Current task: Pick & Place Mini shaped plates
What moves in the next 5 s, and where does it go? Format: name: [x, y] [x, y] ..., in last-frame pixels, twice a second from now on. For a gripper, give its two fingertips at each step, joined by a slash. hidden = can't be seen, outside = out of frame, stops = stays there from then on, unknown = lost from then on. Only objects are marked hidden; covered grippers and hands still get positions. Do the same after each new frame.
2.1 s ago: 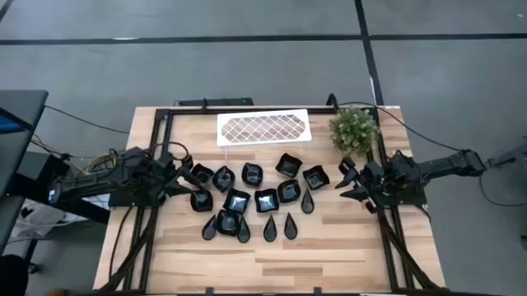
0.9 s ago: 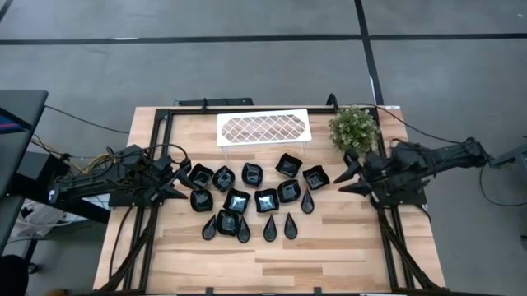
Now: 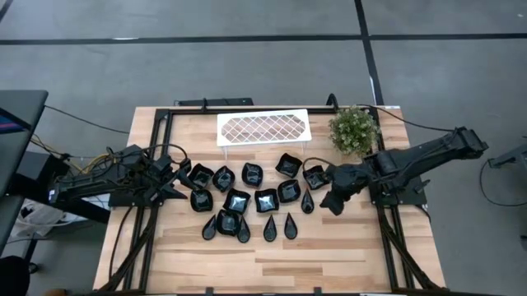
right gripper: [319, 205]/[328, 207] [316, 199]/[325, 206] [314, 195]/[322, 205] [313, 193]/[320, 204] [310, 194]/[317, 204] [304, 198]/[311, 206] [301, 196]/[308, 204] [301, 195]/[308, 203] [301, 196]/[308, 204] stops

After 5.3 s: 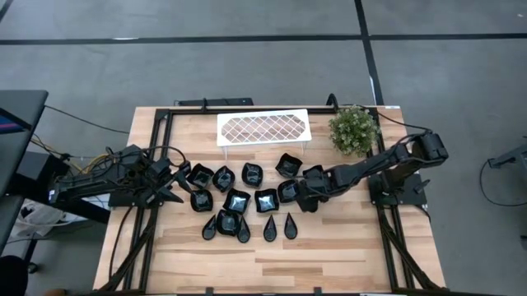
black teardrop plate: [306, 201] [306, 201] [305, 201] [302, 201] [299, 201] [287, 199] [279, 182] [288, 149] [300, 122] [300, 117] [297, 120]
right gripper: [304, 201]/[309, 203] [305, 201]/[309, 203] [305, 201]/[308, 203] [302, 202]/[306, 204] [300, 203]/[303, 205] [288, 201]/[292, 203] [280, 184]/[284, 185] [289, 150]/[292, 152] [300, 123]/[303, 125] [300, 118]/[304, 120] [297, 121]/[300, 123]

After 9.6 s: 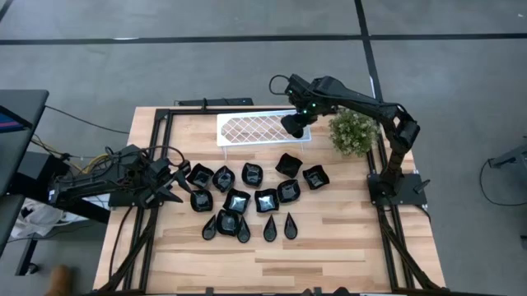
right gripper: [296, 127]/[299, 129] [296, 127]/[299, 129] [295, 127]/[299, 129] [295, 127]/[299, 129] [294, 127]/[300, 130] [293, 126]/[300, 129] [290, 118]/[297, 123] [287, 139]/[294, 146] [285, 164]/[292, 170] [284, 182]/[292, 189] [284, 198]/[293, 205]

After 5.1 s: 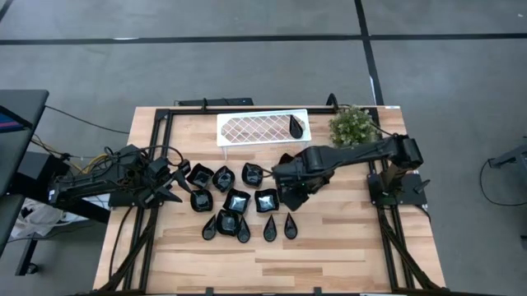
right gripper: [285, 201]/[293, 208] [285, 215]/[293, 222] [285, 222]/[293, 229] [284, 224]/[292, 230] [285, 225]/[293, 231] [286, 225]/[293, 230] [287, 225]/[293, 230] [287, 224]/[292, 228] [287, 224]/[292, 228] [288, 225]/[292, 228] [290, 227]/[294, 229]

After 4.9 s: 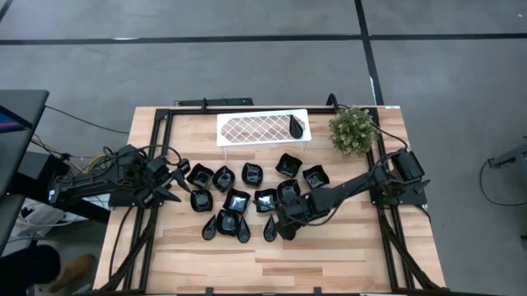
black teardrop plate: [289, 228] [293, 222] [294, 203] [295, 175] [297, 152] [297, 133] [295, 129] stops
right gripper: [289, 228]/[293, 230] [294, 224]/[297, 226] [297, 204]/[300, 205] [298, 174]/[302, 176] [300, 149]/[303, 151] [300, 131]/[304, 133] [297, 127]/[301, 129] stops

